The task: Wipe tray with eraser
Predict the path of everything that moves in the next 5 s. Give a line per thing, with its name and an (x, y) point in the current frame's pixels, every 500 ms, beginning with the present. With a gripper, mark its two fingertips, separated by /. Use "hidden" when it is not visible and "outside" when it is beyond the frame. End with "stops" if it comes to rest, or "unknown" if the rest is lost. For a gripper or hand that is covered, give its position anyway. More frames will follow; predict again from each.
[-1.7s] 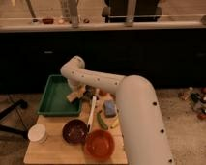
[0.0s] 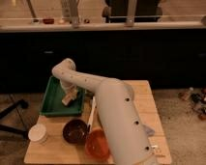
wooden block eraser: (70, 98) (71, 98) (73, 97) (71, 95) (64, 98) (65, 101) (68, 99) (69, 96) (67, 99) (66, 101) (69, 101)
robot's right gripper: (70, 97)/(69, 96) (71, 97)/(70, 96) (73, 97)/(72, 96) (71, 96)/(70, 95) (65, 97)/(64, 96) (65, 102)/(64, 101) (69, 99)/(69, 98) (68, 97)/(68, 96) (63, 98)/(62, 98) (64, 102)/(63, 101) (69, 102)/(68, 101)

